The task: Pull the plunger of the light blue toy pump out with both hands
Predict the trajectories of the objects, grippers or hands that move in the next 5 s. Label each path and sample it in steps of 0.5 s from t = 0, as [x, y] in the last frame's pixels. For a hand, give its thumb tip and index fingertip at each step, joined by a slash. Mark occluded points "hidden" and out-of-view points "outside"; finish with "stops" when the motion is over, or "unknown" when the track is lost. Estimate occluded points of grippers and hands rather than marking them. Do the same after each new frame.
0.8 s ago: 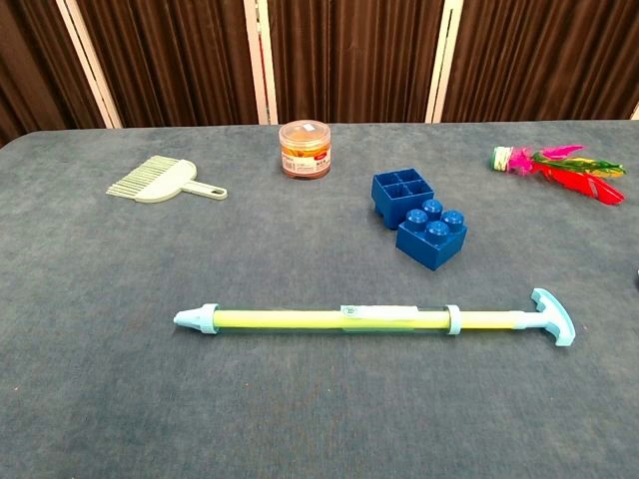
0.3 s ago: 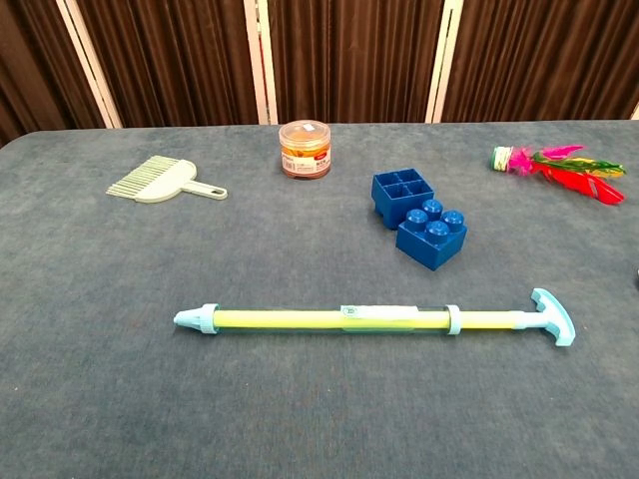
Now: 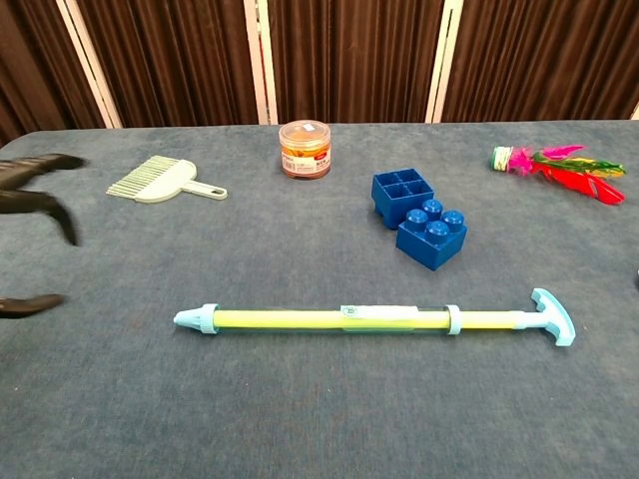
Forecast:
light blue toy pump with yellow plunger: [374, 319] [374, 319] [374, 319] [373, 312] [369, 304] [369, 302] [366, 306] [362, 309] [362, 311] [368, 315] [374, 319]
left robot hand: [64, 298]/[76, 243] [193, 318]/[196, 278] [243, 326]/[246, 291] [250, 331]/[248, 305] [251, 326]/[246, 306] [252, 326]/[246, 305] [249, 333]/[243, 312] [246, 337]/[241, 316] [247, 342]/[242, 320] [253, 349]/[248, 328] [260, 353]/[254, 331]
right robot hand: outside outside outside outside outside outside [601, 337]/[581, 279] [565, 331]/[548, 279] [511, 323]/[498, 280] [489, 322]/[477, 284] [489, 317]/[484, 295]

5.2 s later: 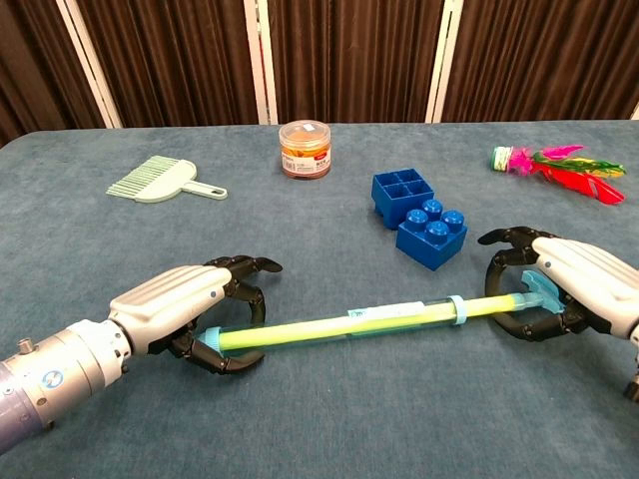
light blue toy pump with yellow plunger: [376, 320] [380, 321] [385, 293] [391, 263] [395, 244] [403, 229] [422, 214] [445, 202] [443, 198] [435, 231] [423, 325]
left robot hand: [264, 354]/[257, 332] [265, 353]/[257, 331] [255, 326]/[250, 311] [238, 297]/[236, 284] [220, 282]/[219, 269] [194, 272]/[192, 258] [163, 267]/[161, 252] [133, 270]/[133, 256] [132, 265]/[132, 253] [133, 283]/[135, 268] [122, 316]/[155, 203]
right robot hand: [493, 313]/[491, 301] [494, 318]/[495, 306] [509, 291]/[509, 278] [532, 259]/[531, 245] [556, 235]/[556, 222] [587, 217]/[588, 204] [609, 206]/[610, 193] outside outside outside [637, 309]/[623, 231]

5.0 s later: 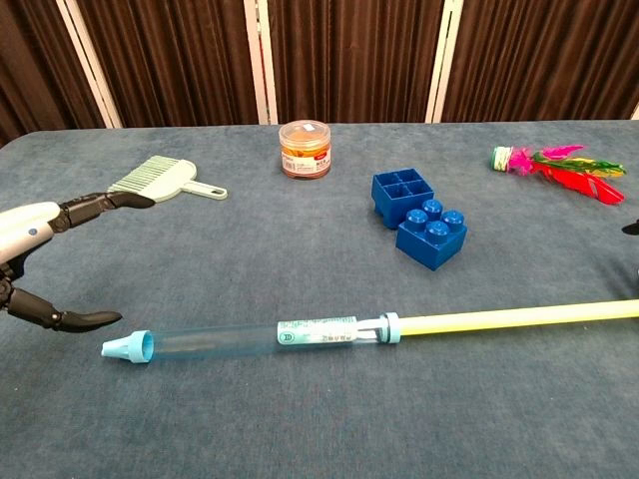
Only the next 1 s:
left robot hand: [122, 316]/[155, 203] [55, 270]/[84, 141] outside

